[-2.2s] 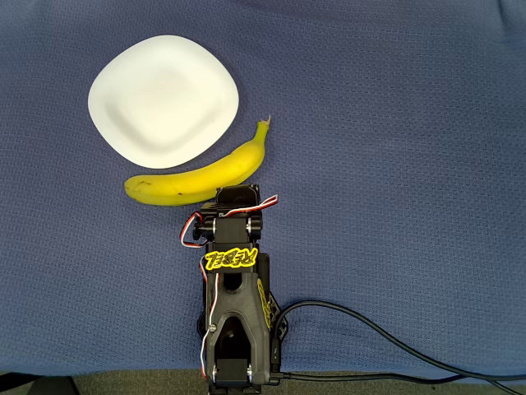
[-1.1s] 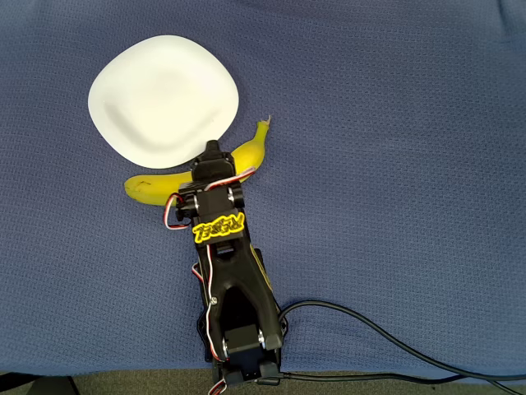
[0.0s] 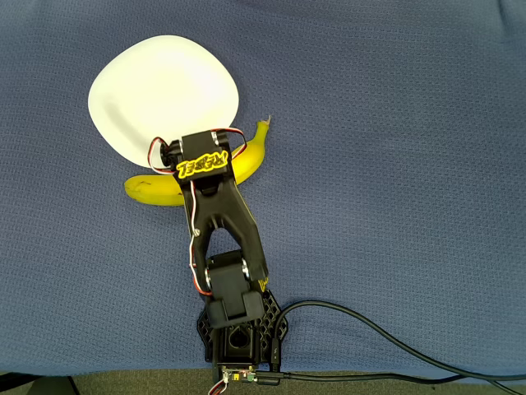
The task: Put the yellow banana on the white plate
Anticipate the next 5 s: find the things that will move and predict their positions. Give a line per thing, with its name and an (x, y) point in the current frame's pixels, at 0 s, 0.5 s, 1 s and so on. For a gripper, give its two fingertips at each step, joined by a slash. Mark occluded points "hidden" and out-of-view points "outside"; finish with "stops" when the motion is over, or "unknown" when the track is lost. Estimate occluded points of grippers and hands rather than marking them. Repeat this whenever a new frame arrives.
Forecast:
yellow banana: (205, 178) (205, 178) (205, 178) (205, 178) (206, 178) (206, 179) (203, 181) (199, 172) (195, 155) (187, 126) (178, 102)
black robot gripper: (199, 145)/(206, 179) (199, 152)/(207, 188) (199, 159)/(208, 196) (200, 165)/(209, 204) (201, 167)/(209, 201) (202, 169)/(208, 199) (200, 172)/(207, 201) (196, 161)/(204, 192) (192, 144)/(200, 175) (184, 115)/(193, 146) (175, 92)/(184, 122)

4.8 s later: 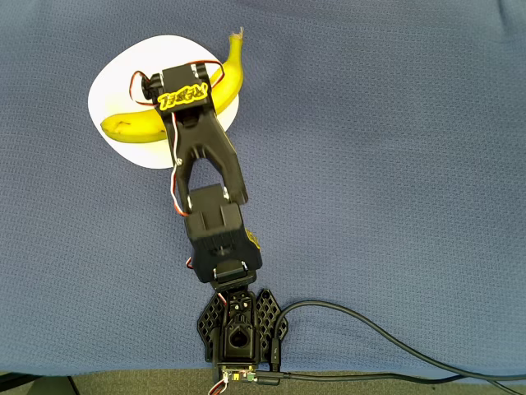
black robot gripper: (178, 95)/(187, 127) (173, 90)/(182, 120) (173, 91)/(182, 121) (173, 90)/(183, 126) (174, 88)/(186, 130) (182, 97)/(192, 138) (193, 113)/(201, 149) (204, 129)/(209, 161) (227, 154)/(229, 171) (244, 175)/(243, 182) (249, 185)/(248, 191)

